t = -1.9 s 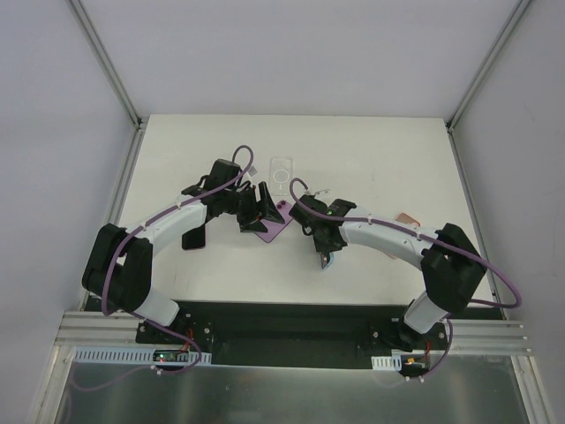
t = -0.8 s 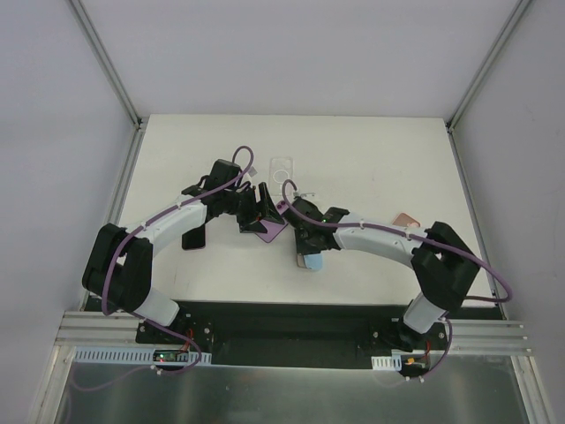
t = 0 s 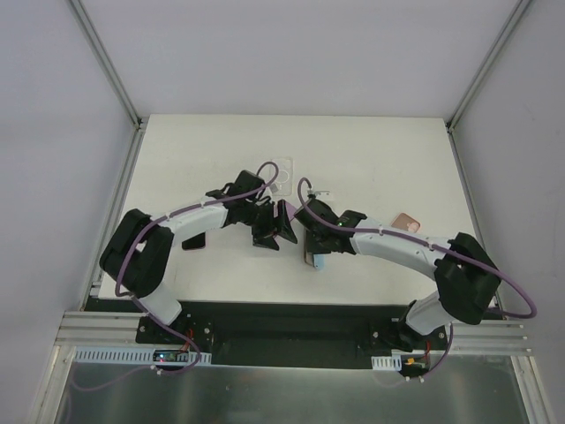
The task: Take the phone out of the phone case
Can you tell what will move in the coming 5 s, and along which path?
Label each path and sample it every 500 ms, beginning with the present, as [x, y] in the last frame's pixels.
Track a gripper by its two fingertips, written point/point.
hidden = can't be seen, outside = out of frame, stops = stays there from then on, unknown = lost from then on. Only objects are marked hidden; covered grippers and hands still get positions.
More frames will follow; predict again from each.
gold phone with black screen: [312, 241] [324, 241] [323, 241] [323, 241] [322, 241] [322, 241] [317, 240] [316, 240] [315, 238] [316, 237] [310, 236]
light blue phone case: [315, 243] [327, 242] [326, 242] [325, 242] [325, 242] [324, 242] [320, 241] [318, 241] [318, 239] [318, 238] [314, 237]
robot's left gripper: [282, 246]/[297, 239] [297, 240]/[310, 236] [309, 248]/[320, 244] [309, 251]/[321, 247] [309, 251]/[320, 248] [309, 252]/[319, 249] [304, 252]/[315, 249] [304, 252]/[314, 249] [303, 252]/[313, 249] [297, 251]/[308, 248] [282, 239]/[298, 231]
robot's right gripper: [313, 248]/[315, 248] [331, 249]/[333, 248] [329, 248]/[331, 248] [328, 249]/[330, 249] [331, 250]/[332, 249] [331, 249]/[333, 249] [321, 248]/[323, 248] [322, 248]/[324, 248] [323, 253]/[326, 253] [322, 252]/[324, 251] [310, 249]/[312, 249]

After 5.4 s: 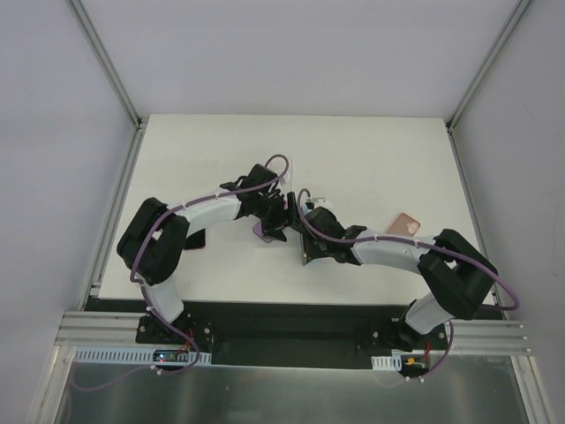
robot's left gripper: [290, 239]/[306, 232] [293, 237]/[306, 233] [291, 236]/[301, 234] [295, 235]/[298, 234] [296, 236]/[299, 235] [299, 237]/[302, 237] [294, 240]/[297, 239] [291, 238]/[294, 238] [285, 236]/[288, 236] [285, 240]/[287, 240] [287, 245]/[292, 245]

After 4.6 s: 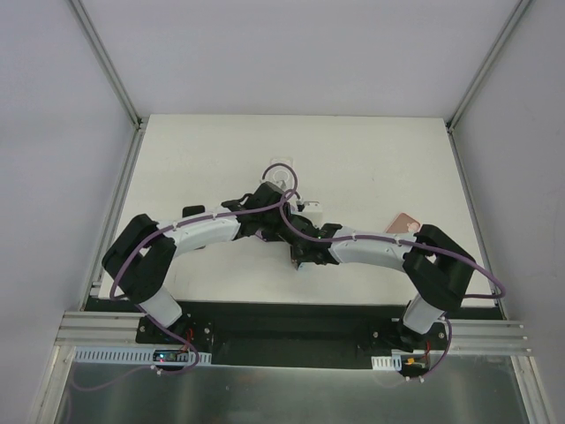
gold phone with black screen: [294, 238] [296, 238] [300, 240] [301, 241] [276, 249] [255, 254] [235, 241] [221, 241] [217, 247] stops
light blue phone case: [299, 238] [301, 238] [305, 240] [308, 241] [319, 239] [327, 238] [333, 239] [336, 239] [340, 237] [347, 215] [353, 193]
robot's left gripper: [282, 242]/[288, 241] [288, 246]/[294, 245] [292, 245]/[297, 245] [294, 246]/[299, 245] [265, 252]/[269, 252] [255, 257]/[256, 257] [238, 237]/[239, 237] [213, 239]/[219, 240] [214, 233]/[229, 234] [208, 222]/[226, 219] [210, 228]/[228, 225]
robot's right gripper: [302, 252]/[304, 252] [304, 253]/[306, 253] [308, 253]/[310, 254] [309, 256]/[311, 256] [323, 250]/[325, 250] [327, 251]/[329, 251] [333, 251]/[335, 251] [335, 251]/[337, 251] [340, 249]/[342, 249] [350, 213]/[352, 214] [342, 188]/[363, 200]

